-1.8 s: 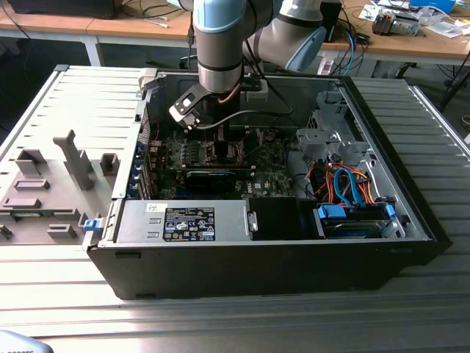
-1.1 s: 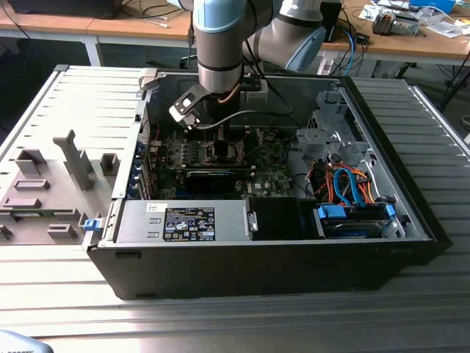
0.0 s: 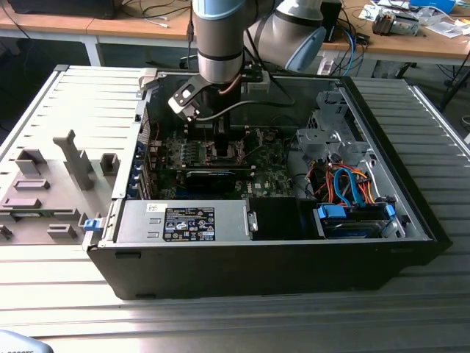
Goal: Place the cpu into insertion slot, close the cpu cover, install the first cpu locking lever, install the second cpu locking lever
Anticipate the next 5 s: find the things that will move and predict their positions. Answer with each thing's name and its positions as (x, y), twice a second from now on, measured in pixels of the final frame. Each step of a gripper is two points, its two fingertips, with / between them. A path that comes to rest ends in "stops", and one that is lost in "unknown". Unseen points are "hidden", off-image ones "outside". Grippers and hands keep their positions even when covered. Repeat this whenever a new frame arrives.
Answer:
gripper: (222, 156)/(222, 140) (223, 154)/(222, 143) (224, 151)/(224, 148) stops

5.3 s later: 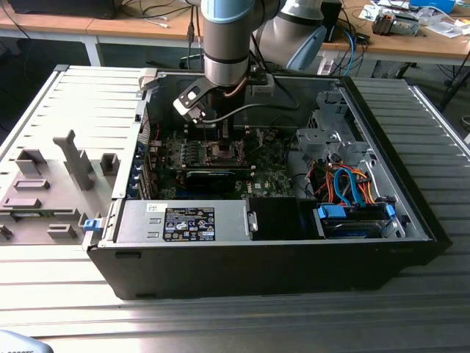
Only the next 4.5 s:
gripper: (224, 150)/(224, 150) (225, 149)/(225, 149) (225, 148)/(225, 147) (225, 146)/(225, 146) (225, 143)/(225, 143) (225, 143)/(225, 142) stops

